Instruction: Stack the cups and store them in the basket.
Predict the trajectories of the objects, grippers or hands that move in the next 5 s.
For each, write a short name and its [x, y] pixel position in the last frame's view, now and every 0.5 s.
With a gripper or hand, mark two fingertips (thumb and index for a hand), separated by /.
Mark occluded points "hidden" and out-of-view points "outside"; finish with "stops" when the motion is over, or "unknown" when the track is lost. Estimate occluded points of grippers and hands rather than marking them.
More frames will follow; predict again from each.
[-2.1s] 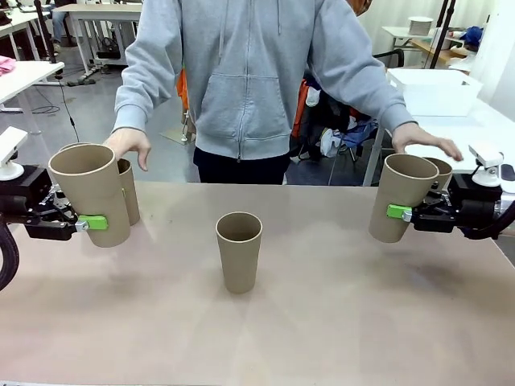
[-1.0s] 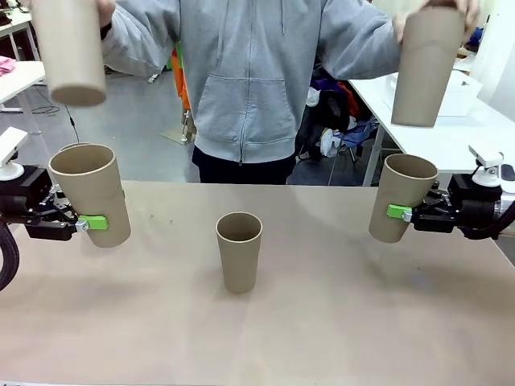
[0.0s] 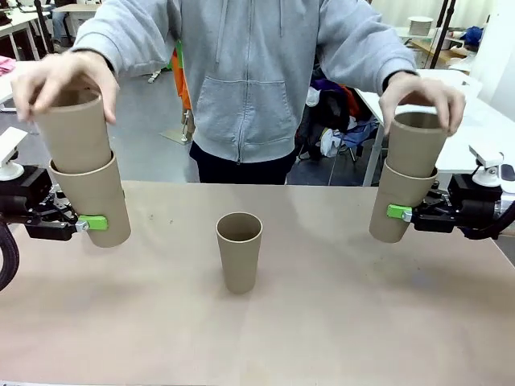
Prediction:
brown cup: [78, 146] [83, 170] stops
brown cup: [411, 158] [410, 174] stops
brown cup: [239, 252] [239, 252] [239, 252] [239, 252] [261, 196] [337, 66] [425, 67] [441, 100] [433, 122] [423, 144] [420, 150]
brown cup: hidden hidden hidden hidden hidden [47, 10] [57, 20] [57, 48] [60, 81] [64, 114] [72, 140]
hand on the left: [112, 122]/[38, 111] [105, 101]/[22, 110] [64, 122]/[29, 127] outside [93, 132]/[45, 129] [79, 47]/[28, 32] [88, 13]/[24, 0] [91, 22]/[16, 18] [95, 52]/[11, 44] [100, 88]/[8, 71] [109, 113]/[18, 118]
hand on the right: [386, 133]/[445, 129] [371, 138]/[462, 111] [237, 176]/[268, 200] [224, 207]/[237, 232] [245, 154]/[275, 178] [344, 33]/[380, 42] [410, 32]/[475, 23] [418, 60]/[492, 58] [410, 86]/[483, 90] [401, 113]/[472, 121] [396, 119]/[466, 129]

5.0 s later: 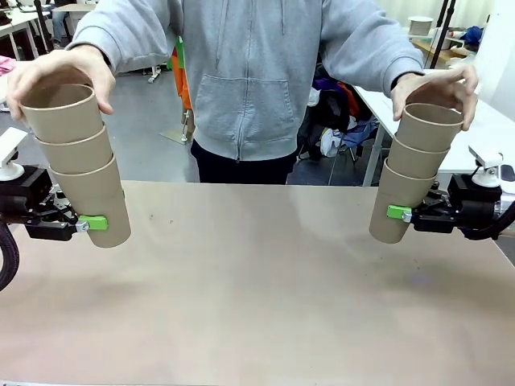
hand on the left: [109, 113]/[18, 118] [146, 58]/[139, 76] [179, 141]/[173, 149] [192, 177]/[185, 180] [189, 178]/[183, 181] [191, 176]/[184, 179] [204, 176]/[199, 179] [226, 178]/[220, 181] [248, 180]/[241, 183] [320, 155]/[315, 159] [347, 149]/[342, 154]
hand on the right: [396, 119]/[466, 129] [435, 70]/[462, 73] [329, 142]/[339, 145] [291, 171]/[294, 174] [293, 172]/[296, 175] [289, 176]/[293, 179] [291, 173]/[293, 176] [295, 154]/[295, 158] [299, 135]/[298, 140] outside outside

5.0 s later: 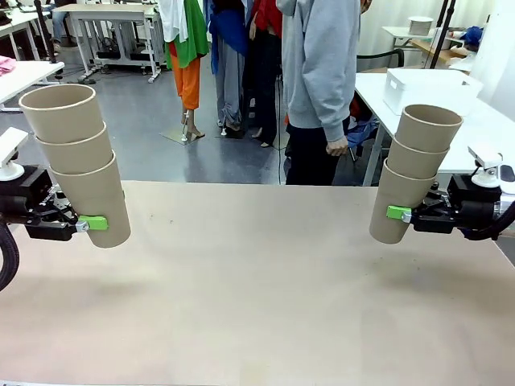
white plastic basket: [433, 92] [433, 92] [433, 92] [423, 84] [406, 72] [391, 66] [385, 72] [359, 90] [300, 120] [271, 133] [259, 170]
hand on the left: [347, 149]/[342, 154] [400, 118]/[402, 123] [453, 87]/[461, 92] [459, 72]/[465, 77] [433, 67]/[431, 72] [410, 63]/[404, 69] [390, 67]/[381, 73] [331, 79]/[324, 89] [230, 95]/[230, 113] [202, 101]/[201, 115] [184, 130]/[188, 141]
hand on the right: outside outside [396, 72]/[397, 83] [393, 61]/[393, 73] [388, 45]/[387, 55] [385, 37]/[381, 45] [398, 42]/[392, 52] [396, 57]/[390, 70] [363, 83]/[354, 96] [340, 97]/[336, 113] [339, 133]/[334, 149]

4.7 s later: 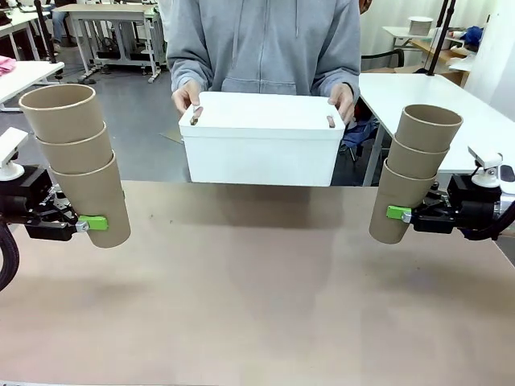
brown cup: [402, 198] [402, 198] [402, 198] [402, 198] [402, 198] [402, 198] [402, 198] [402, 195] [387, 187] [351, 178] [303, 205]
brown cup: [410, 174] [410, 174] [410, 174] [410, 174] [410, 174] [410, 174] [410, 174] [410, 171] [392, 162] [347, 149] [286, 179]
brown cup: [420, 150] [420, 150] [420, 150] [420, 150] [420, 150] [420, 150] [420, 150] [420, 147] [398, 136] [342, 119] [268, 154]
white plastic basket: [262, 138] [257, 191] [257, 221] [257, 218] [260, 220] [260, 220] [254, 214] stops
hand on the left: [196, 104]/[196, 115] [175, 147]/[182, 158] [166, 180]/[176, 192] [164, 177]/[175, 189] [166, 175]/[177, 187] [171, 169]/[180, 179] [176, 154]/[177, 166] [176, 158]/[169, 175] [176, 161]/[169, 177] [177, 163]/[170, 178] [183, 160]/[175, 175]
hand on the right: [332, 102]/[331, 121] [344, 153]/[336, 167] [350, 178]/[340, 194] [350, 174]/[340, 190] [353, 181]/[342, 196] [355, 192]/[342, 205] [351, 207]/[337, 216] [348, 213]/[335, 220] stops
robot's right gripper: [382, 192]/[385, 210] [382, 192]/[385, 210] [382, 192]/[385, 210] [382, 192]/[385, 210] [382, 192]/[385, 210] [382, 192]/[385, 210] [382, 192]/[385, 210] [382, 192]/[385, 210] [378, 175]/[380, 192] [339, 171]/[334, 191] [297, 198]/[287, 223]

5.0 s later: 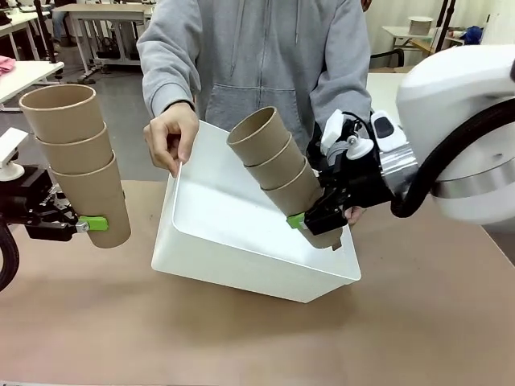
brown cup: [303, 205] [305, 206] [304, 215] [296, 229] [287, 236] [284, 240] [285, 245] [288, 251] [295, 251] [305, 245] [306, 237]
brown cup: [286, 179] [288, 179] [285, 191] [274, 212] [261, 223] [259, 229] [261, 236] [263, 242] [270, 243] [279, 239] [280, 232]
brown cup: [268, 154] [271, 154] [266, 168] [251, 194] [236, 210] [235, 219] [237, 227] [240, 233] [246, 236] [254, 234] [254, 228]
white plastic basket: [253, 215] [254, 213] [256, 211] [257, 210] [257, 209] [255, 209] [253, 209] [251, 209] [257, 209] [267, 207] [268, 202]
hand on the left: [183, 160]/[175, 175] [184, 158]/[177, 174] [186, 156]/[178, 171] [187, 155]/[180, 169] [188, 154]/[180, 166] [185, 154]/[178, 163] [182, 155]/[176, 163] [181, 157]/[175, 165] [179, 158]/[173, 167] [174, 160]/[171, 169] [171, 157]/[173, 166]
hand on the right: [347, 214]/[333, 223] [348, 213]/[334, 222] [348, 213]/[335, 222] [348, 212]/[335, 222] [348, 212]/[335, 221] [347, 211]/[333, 220] [345, 211]/[331, 219] [344, 211]/[330, 218] [351, 203]/[337, 211] [362, 187]/[350, 195] [367, 174]/[355, 183]
robot's right gripper: [297, 198]/[287, 223] [298, 199]/[289, 224] [297, 206]/[288, 231] [288, 227]/[284, 255] [274, 233]/[272, 260] [271, 243]/[270, 270] [272, 238]/[270, 268] [279, 212]/[277, 241] [329, 161]/[333, 186] [403, 142]/[419, 168] [405, 152]/[423, 178]

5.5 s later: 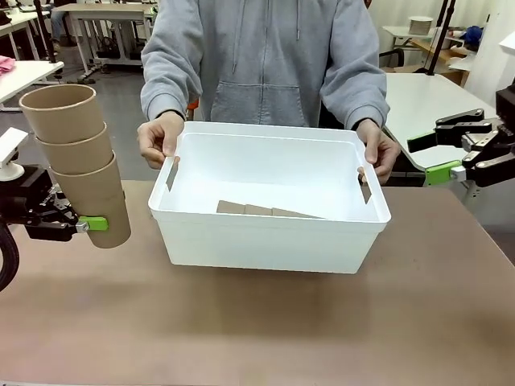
brown cup: [92, 195] [92, 195] [92, 195] [99, 180] [112, 154] [125, 128] [173, 142] [230, 165] [238, 181] [243, 196] [240, 206]
brown cup: [307, 229] [303, 229] [284, 237] [271, 244] [269, 245] stops
brown cup: [83, 170] [83, 170] [83, 170] [95, 152] [116, 124] [137, 95] [191, 115] [253, 146] [261, 166] [266, 185] [262, 198]
brown cup: [280, 225] [277, 230] [256, 242] [242, 248] stops
brown cup: [254, 222] [250, 231] [229, 245] [215, 253] stops
brown cup: [72, 140] [72, 140] [72, 140] [90, 121] [119, 90] [148, 59] [209, 86] [278, 127] [284, 151] [288, 174] [286, 190]
white plastic basket: [269, 198] [266, 200] [264, 202] [261, 204] [260, 205] [259, 206] [257, 206] stops
hand on the left: [168, 154]/[175, 162] [165, 179]/[175, 184] [163, 194]/[174, 199] [162, 199]/[173, 203] [160, 200]/[172, 204] [159, 202]/[172, 206] [157, 201]/[170, 205] [155, 200]/[168, 204] [156, 200]/[169, 204] [158, 201]/[169, 204] [160, 202]/[171, 205]
hand on the right: [371, 161]/[360, 170] [362, 146]/[355, 157] [354, 143]/[349, 153] [351, 144]/[346, 154] [349, 145]/[345, 155] [347, 146]/[343, 156] [345, 146]/[341, 156] [344, 146]/[340, 156] stops
robot's left gripper: [109, 223]/[125, 196] [109, 223]/[125, 196] [109, 223]/[125, 196] [107, 220]/[122, 193] [83, 189]/[101, 163] [120, 157]/[137, 131] [199, 182]/[211, 158] [234, 194]/[240, 171] [244, 211]/[249, 187] [246, 221]/[247, 198] [242, 232]/[244, 207]

